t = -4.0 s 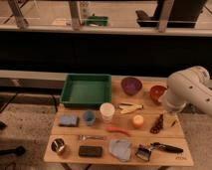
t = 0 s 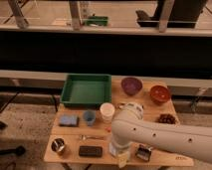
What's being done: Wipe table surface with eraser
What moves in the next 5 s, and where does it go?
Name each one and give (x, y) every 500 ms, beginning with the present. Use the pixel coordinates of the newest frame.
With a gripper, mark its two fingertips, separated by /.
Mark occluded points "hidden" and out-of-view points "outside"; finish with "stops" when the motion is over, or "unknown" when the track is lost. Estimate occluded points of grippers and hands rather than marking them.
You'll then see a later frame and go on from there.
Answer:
robot's right gripper: (121, 162)/(110, 135) (115, 167)/(104, 140) (112, 168)/(100, 142) outside/(82, 147) (92, 168)/(79, 144) (91, 167)/(80, 143) (91, 164)/(82, 140) (95, 162)/(86, 139) (96, 157)/(91, 143) (93, 150)/(92, 148) (94, 149)/(93, 148)

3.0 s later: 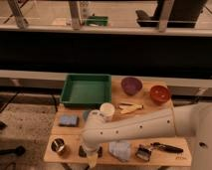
robot's right gripper: (91, 164)/(82, 140) (95, 162)/(86, 139) (96, 157)/(91, 143) (93, 150)/(92, 148) (94, 149)/(93, 148) (95, 151)/(93, 143) (97, 157)/(91, 135) (96, 154)/(91, 137) (95, 148)/(93, 142) (95, 146)/(94, 144) (95, 146)/(94, 143)

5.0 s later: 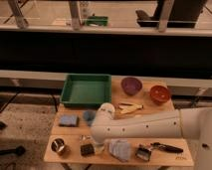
black rectangular eraser: (92, 149) (93, 149) (94, 145) (93, 147) (91, 148) (88, 150) (87, 153) (92, 152) (96, 151) (92, 150) (88, 151)
robot's right gripper: (95, 146)/(94, 143) (96, 146)/(95, 143) (98, 143)/(97, 140) (97, 143)/(96, 141) (94, 145)/(93, 142) (92, 146)/(91, 143) (91, 150)/(90, 147) (96, 149)/(95, 146) (101, 147)/(100, 144) (95, 147)/(94, 144) (90, 147)/(89, 144)

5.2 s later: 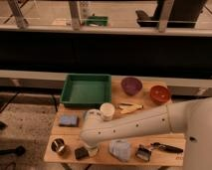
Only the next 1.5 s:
black rectangular eraser: (86, 152) (89, 152) (93, 152) (95, 151)
robot's right gripper: (89, 148)/(88, 146) (94, 152)/(93, 149) (99, 150)/(98, 147) (98, 148)/(98, 145)

